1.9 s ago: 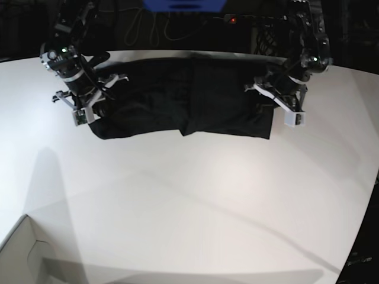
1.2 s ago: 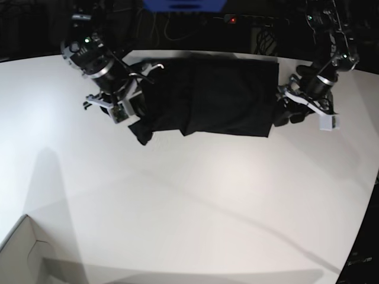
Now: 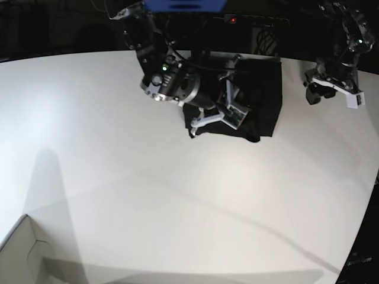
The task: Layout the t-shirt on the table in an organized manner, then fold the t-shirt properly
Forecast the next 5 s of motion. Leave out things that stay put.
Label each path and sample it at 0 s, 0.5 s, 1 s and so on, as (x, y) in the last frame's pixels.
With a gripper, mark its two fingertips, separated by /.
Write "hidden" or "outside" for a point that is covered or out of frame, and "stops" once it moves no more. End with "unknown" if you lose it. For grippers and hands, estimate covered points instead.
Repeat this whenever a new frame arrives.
black t-shirt: (233, 98) (243, 98) (252, 98) (257, 97) (254, 97) (252, 97) stops
robot's left gripper: (323, 98)/(309, 102) (312, 91)/(297, 94) (312, 90)/(297, 93) (312, 90)/(297, 93) (314, 85)/(299, 88) (329, 84)/(314, 87) (344, 85)/(329, 89) (362, 97)/(348, 103) (364, 96)/(350, 102) (334, 112)/(322, 118) (291, 121)/(276, 123)
robot's right gripper: (250, 109)/(249, 111) (259, 115)/(257, 117) (278, 105)/(277, 107) (296, 90)/(296, 92) (289, 103)/(288, 107) (294, 97)/(287, 119) (259, 103)/(247, 123) (272, 61)/(262, 81) (279, 48)/(272, 69) (224, 96)/(210, 113) (206, 95)/(191, 110)

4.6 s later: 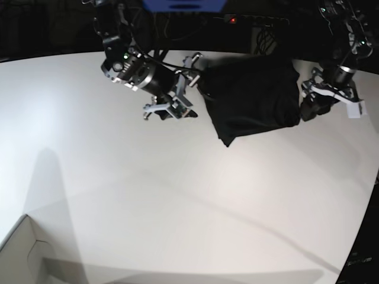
black t-shirt: (250, 97) (250, 97) (250, 97) (252, 96) (256, 96) (258, 96) (257, 97) (256, 98) (240, 101) (207, 99) (187, 106)
robot's left gripper: (318, 114)/(304, 118) (287, 121)/(272, 123) (281, 118)/(277, 119) (287, 119)/(286, 119) (299, 120)/(299, 120) (310, 113)/(289, 119) (301, 96)/(280, 103) (291, 99)/(273, 106) (267, 106)/(262, 107) (223, 117)/(220, 115) (194, 138)/(192, 135)
robot's right gripper: (211, 98)/(196, 113) (206, 93)/(191, 108) (206, 93)/(191, 108) (206, 93)/(191, 108) (206, 93)/(191, 108) (206, 93)/(191, 108) (206, 93)/(191, 108) (206, 92)/(191, 107) (198, 97)/(183, 113) (139, 112)/(121, 121) (115, 106)/(97, 113)

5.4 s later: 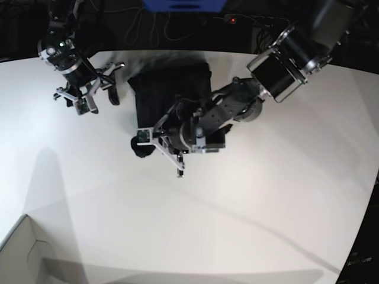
black t-shirt: (174, 108) (173, 112) (174, 116) (175, 120) (176, 122) (178, 121) (179, 120) stops
robot's left gripper: (163, 136)/(163, 132) (161, 141)/(161, 135) (160, 161)/(162, 142) (191, 198)/(185, 178) (288, 166)/(272, 157) (317, 148)/(301, 141) (300, 116)/(299, 115) (288, 67)/(288, 67) (272, 39)/(271, 39) (263, 25)/(263, 25) (260, 17)/(259, 17)
robot's right gripper: (115, 102)/(97, 109) (113, 104)/(95, 110) (113, 104)/(95, 111) (114, 105)/(95, 111) (131, 110)/(113, 115) (152, 99)/(139, 104) (121, 97)/(117, 98) (93, 53)/(93, 53) (97, 31)/(96, 31) (119, 20)/(118, 20) (129, 19)/(128, 19)

